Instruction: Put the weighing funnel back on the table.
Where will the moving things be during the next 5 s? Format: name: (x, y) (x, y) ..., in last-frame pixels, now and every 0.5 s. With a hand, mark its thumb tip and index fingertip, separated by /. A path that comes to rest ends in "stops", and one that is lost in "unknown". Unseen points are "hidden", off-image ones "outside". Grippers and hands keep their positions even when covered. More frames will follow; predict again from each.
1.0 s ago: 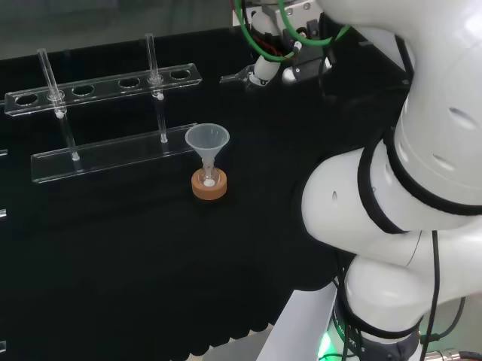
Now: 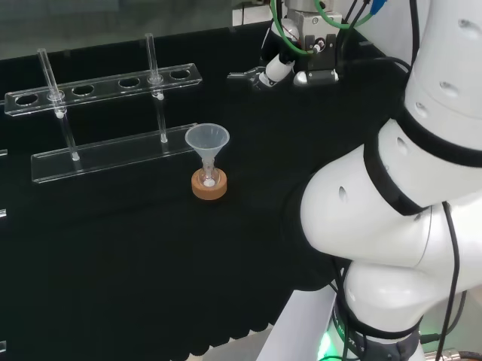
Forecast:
clear glass weighing funnel: (250, 75) (252, 87) (254, 99) (254, 110) (253, 119) (253, 122) (252, 121) stops
five-fingered robot hand: (256, 86)/(264, 65) (257, 97)/(264, 77) (258, 108)/(264, 89) (258, 118)/(264, 100) (257, 127)/(262, 110) (257, 129)/(262, 113) (255, 128)/(260, 112) (252, 128)/(255, 110) (248, 127)/(250, 108) (246, 124)/(243, 98) (247, 112)/(244, 81)

